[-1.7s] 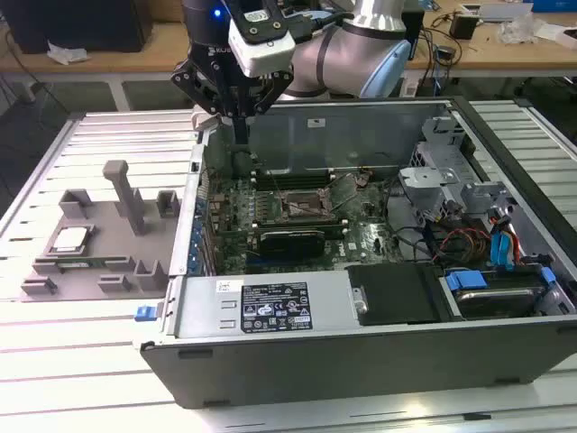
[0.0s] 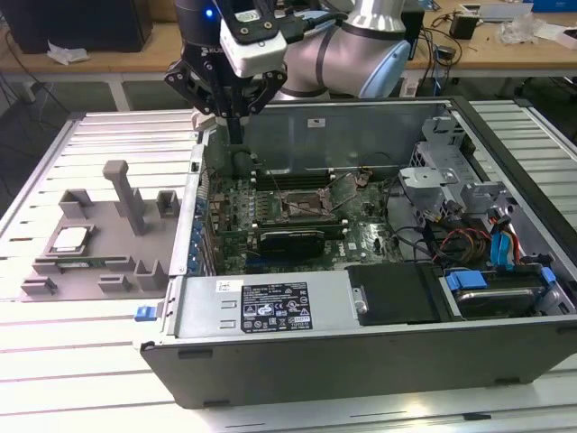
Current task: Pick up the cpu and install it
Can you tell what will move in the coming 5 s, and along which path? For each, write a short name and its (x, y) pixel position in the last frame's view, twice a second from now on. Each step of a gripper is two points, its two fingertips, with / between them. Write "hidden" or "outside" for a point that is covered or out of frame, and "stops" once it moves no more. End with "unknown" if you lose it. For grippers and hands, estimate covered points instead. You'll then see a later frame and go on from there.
gripper: (238, 141)/(238, 141) (225, 141)/(224, 141) (218, 141)/(217, 141) (211, 141)/(210, 141) (201, 141)/(201, 141) (194, 141)/(194, 141) (188, 142)/(188, 142) (180, 142)/(179, 142) (170, 142)/(169, 142) (159, 142)/(159, 142) (151, 142)/(150, 142)

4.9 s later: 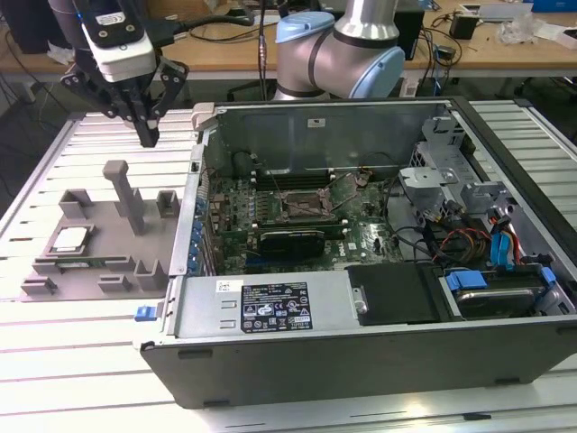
gripper: (153, 142)/(152, 142) (142, 142)/(141, 142) (129, 143)/(129, 143) (120, 143)/(119, 143) (108, 143)/(108, 143) (97, 144)/(97, 144) (88, 144)/(87, 144) (77, 146)/(76, 146) (70, 147)/(70, 147) (63, 150)/(62, 150) (57, 153)/(56, 153)

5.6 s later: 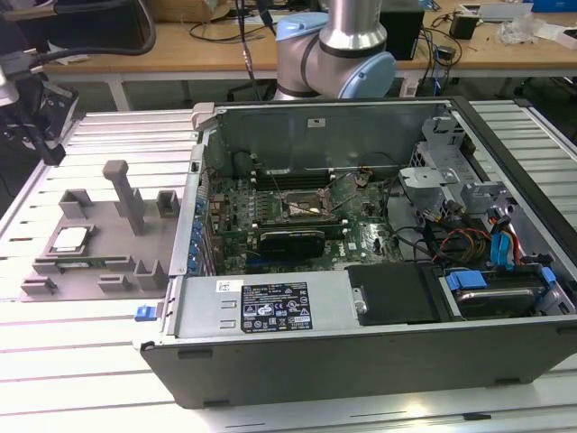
gripper: (56, 159)/(56, 159) (57, 162)/(56, 162) (56, 165)/(56, 165) (56, 168)/(56, 168) (56, 168)/(56, 168) (56, 168)/(55, 168) (56, 168)/(55, 168) (56, 171)/(56, 171) (55, 184)/(54, 184) (52, 190)/(51, 190) (51, 197)/(51, 197)

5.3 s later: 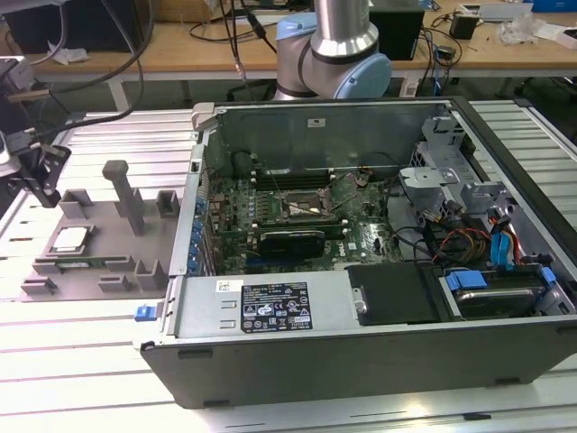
gripper: (52, 202)/(52, 202) (55, 208)/(55, 208) (58, 213)/(57, 213) (58, 218)/(57, 218) (60, 224)/(60, 224) (63, 227)/(62, 227) (65, 232)/(64, 232) (65, 233)/(65, 233) (71, 233)/(58, 233) (82, 231)/(46, 232) (84, 235)/(49, 236)

